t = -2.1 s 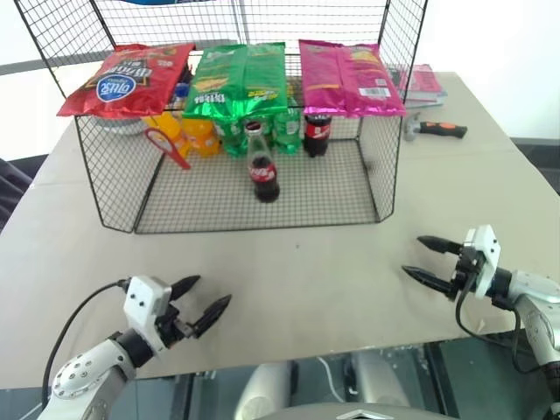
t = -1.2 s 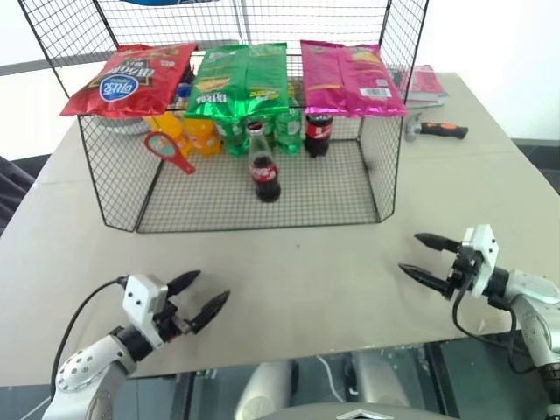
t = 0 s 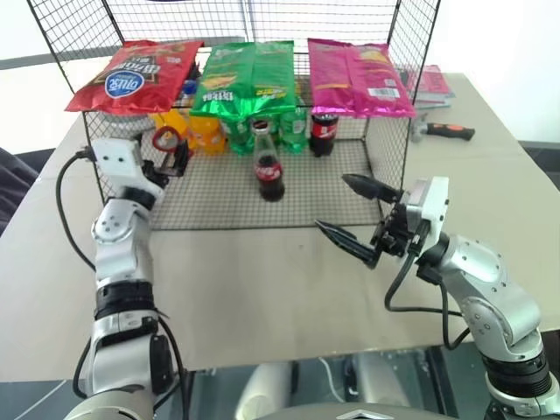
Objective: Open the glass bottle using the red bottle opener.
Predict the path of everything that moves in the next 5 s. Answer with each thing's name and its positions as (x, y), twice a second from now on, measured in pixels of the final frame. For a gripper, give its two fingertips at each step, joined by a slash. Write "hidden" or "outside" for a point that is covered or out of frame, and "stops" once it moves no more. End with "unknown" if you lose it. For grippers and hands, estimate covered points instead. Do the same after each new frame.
red bottle opener: (172, 145) (169, 148) (175, 153) (199, 167) (233, 186) (248, 193) (264, 200) (282, 200) (333, 173) (383, 145) (376, 150)
left gripper: (140, 134)/(185, 140) (155, 133)/(180, 132) (170, 138)/(181, 135) (200, 152)/(208, 150) (242, 170)/(249, 170) (261, 176)/(269, 176) (281, 182)/(289, 183) (288, 180)/(299, 184) (256, 167)/(286, 179) (224, 153)/(273, 175) (239, 147)/(280, 157)
right gripper: (342, 177)/(315, 221) (344, 174)/(316, 220) (343, 175)/(315, 220) (333, 183)/(308, 226) (316, 198)/(297, 234) (303, 210)/(289, 236) (290, 222)/(282, 237) (288, 227)/(283, 234) (334, 195)/(328, 201) (381, 164)/(373, 167) (376, 165)/(368, 169)

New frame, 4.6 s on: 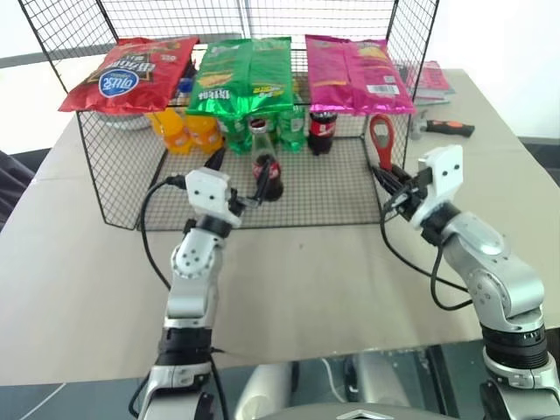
red bottle opener: (382, 145) (375, 151) (374, 151) (383, 142) (384, 144) (383, 150) (373, 165) (352, 181) (325, 197) (318, 195) (317, 194)
glass cola bottle: (266, 164) (267, 163) (276, 176) (298, 213) (300, 220) (302, 226) stops
red bottle cap: (258, 123) (259, 122) (269, 135) (292, 171) (297, 184) (300, 194) stops
left gripper: (224, 147)/(269, 160) (243, 148)/(282, 156) (268, 160)/(302, 171) (300, 192)/(330, 214) (300, 197)/(333, 226) (301, 199)/(336, 232) (308, 186)/(336, 219) (310, 186)/(330, 207) (308, 187)/(328, 207) stops
right gripper: (380, 163)/(371, 166) (375, 165)/(367, 170) (377, 162)/(369, 167) (387, 153)/(377, 158) (388, 156)/(378, 160) (387, 161)/(377, 166) (379, 175)/(370, 182) (362, 186)/(355, 194) (341, 193)/(336, 204) (336, 187)/(332, 200) (334, 187)/(330, 200)

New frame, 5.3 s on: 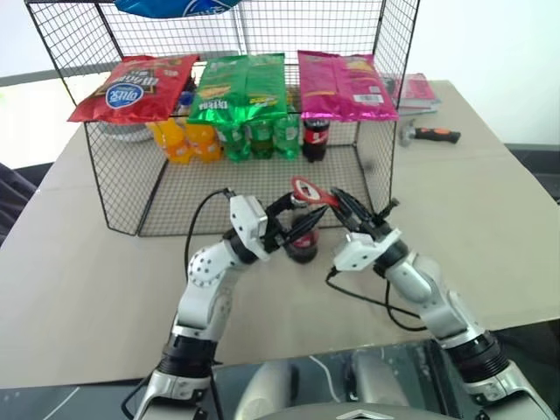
red bottle opener: (316, 193) (314, 195) (314, 196) (310, 196) (307, 196) (308, 195) (308, 194) (309, 193) (311, 191) (314, 190) (322, 172)
left gripper: (306, 189)/(327, 207) (305, 189)/(325, 207) (304, 188)/(324, 207) (302, 188)/(322, 207) (301, 189)/(322, 207) (302, 189)/(323, 207) (303, 190)/(324, 207) (304, 190)/(326, 207) (307, 189)/(329, 207) (309, 188)/(331, 207) (318, 189)/(335, 209)
right gripper: (333, 187)/(329, 200) (331, 187)/(328, 199) (331, 187)/(327, 198) (326, 187)/(324, 199) (322, 187)/(320, 200) (323, 183)/(321, 195) (324, 179)/(323, 191) (326, 176)/(324, 187) (328, 172)/(327, 182) (330, 169)/(329, 178) (337, 153)/(334, 162)

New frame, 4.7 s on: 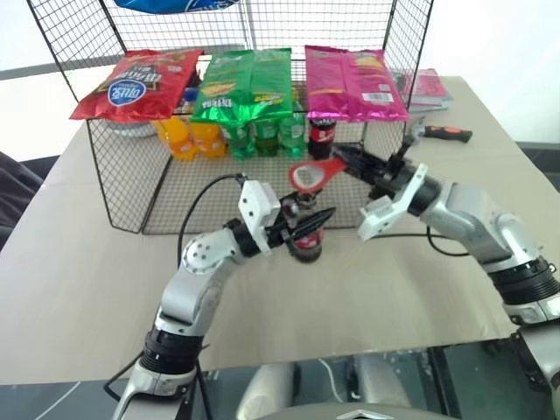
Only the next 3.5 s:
red bottle opener: (317, 172) (326, 171) (336, 170) (342, 168) (348, 169) (357, 177) (367, 210) (371, 243)
red bottle cap: (290, 208) hidden hidden hidden hidden hidden hidden (230, 268)
left gripper: (317, 189)/(335, 209) (318, 189)/(334, 209) (319, 190)/(334, 210) (319, 192)/(334, 213) (310, 204)/(331, 233) (297, 213)/(323, 247) (269, 223)/(299, 255) (245, 234)/(278, 261)
right gripper: (333, 146)/(332, 156) (339, 158)/(335, 167) (344, 170)/(338, 177) (345, 180)/(337, 184) (351, 182)/(342, 187) (360, 191)/(350, 196) (371, 223)/(357, 233) (377, 254)/(357, 271)

